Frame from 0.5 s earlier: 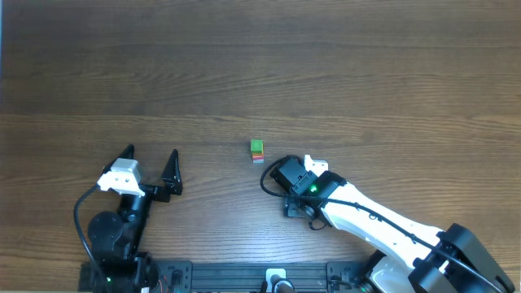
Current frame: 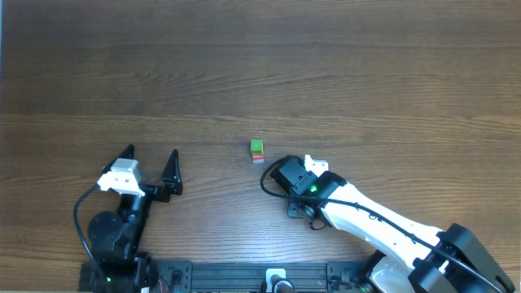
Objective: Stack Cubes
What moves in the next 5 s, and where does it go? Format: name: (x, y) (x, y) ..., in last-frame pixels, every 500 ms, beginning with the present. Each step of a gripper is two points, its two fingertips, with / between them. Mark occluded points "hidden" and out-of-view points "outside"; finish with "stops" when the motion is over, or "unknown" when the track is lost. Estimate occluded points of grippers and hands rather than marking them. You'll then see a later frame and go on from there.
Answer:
right gripper: (305, 210)/(317, 210) (302, 198)/(314, 198) (298, 187)/(311, 187) (288, 174)/(301, 174) (273, 161)/(286, 161) (258, 148)/(271, 148) (251, 143)/(264, 143) stops

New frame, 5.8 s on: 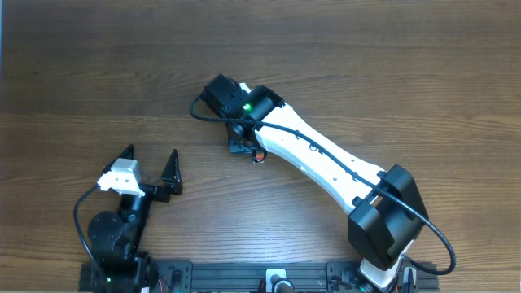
right gripper: (249, 144)/(262, 144) (243, 146)/(269, 144) (321, 127)/(368, 131) (380, 135)/(432, 146) (371, 139)/(423, 146) (362, 144)/(414, 146) (353, 148)/(405, 146) stops

